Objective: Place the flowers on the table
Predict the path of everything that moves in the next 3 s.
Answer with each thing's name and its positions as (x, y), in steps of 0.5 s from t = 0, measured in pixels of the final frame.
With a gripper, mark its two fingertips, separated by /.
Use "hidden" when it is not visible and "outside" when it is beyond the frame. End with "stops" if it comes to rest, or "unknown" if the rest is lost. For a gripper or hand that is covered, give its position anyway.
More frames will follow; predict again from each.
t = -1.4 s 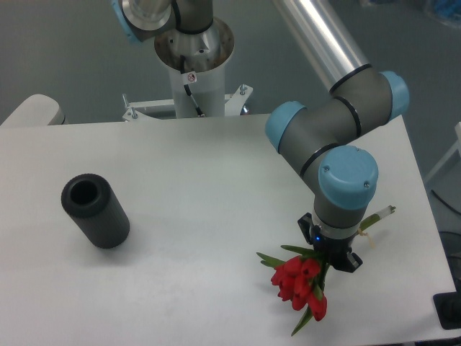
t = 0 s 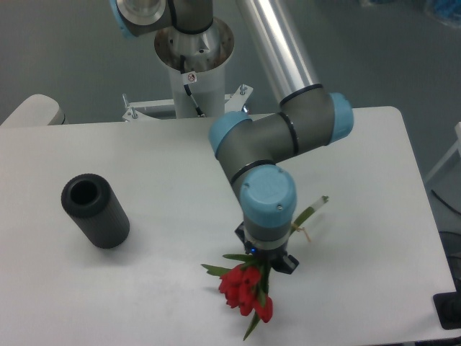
red tulip bouquet: (253, 277) (234, 279) (215, 281) (217, 288) stops
gripper: (268, 262)/(266, 260) (234, 265)/(232, 264) (235, 271)/(217, 260) (248, 276)/(214, 253) (283, 273)/(249, 248) (328, 269)/(295, 238) (345, 270)/(312, 238)

